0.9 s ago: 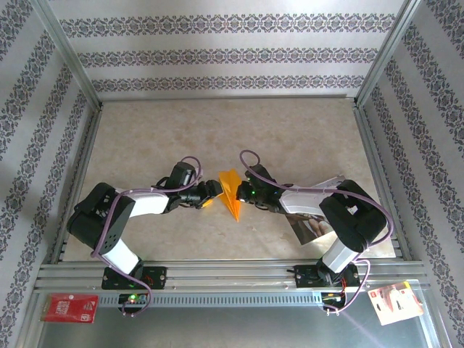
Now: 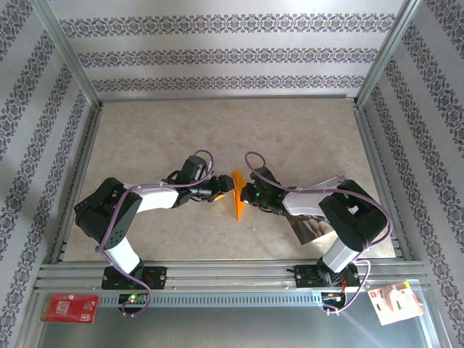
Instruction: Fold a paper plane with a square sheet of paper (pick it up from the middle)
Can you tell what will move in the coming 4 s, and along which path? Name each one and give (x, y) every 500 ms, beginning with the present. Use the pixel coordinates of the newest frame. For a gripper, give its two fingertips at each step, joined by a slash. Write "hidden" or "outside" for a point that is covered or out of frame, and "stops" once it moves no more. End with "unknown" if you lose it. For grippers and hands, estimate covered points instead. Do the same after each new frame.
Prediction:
robot's left gripper: (226, 193)/(235, 188) (231, 192)/(233, 191) (227, 190)/(227, 190) (226, 190)/(226, 190) (225, 191)/(230, 188) (210, 175)/(220, 170) (137, 154)/(161, 145) (131, 159)/(156, 154) (132, 167)/(157, 165)
robot's right gripper: (243, 194)/(243, 194) (243, 194)/(243, 194) (248, 190)/(248, 190) (251, 193)/(251, 193) (247, 192)/(251, 194) (259, 172)/(267, 176) (303, 145)/(329, 150) (307, 157)/(332, 159) (305, 159)/(330, 162)

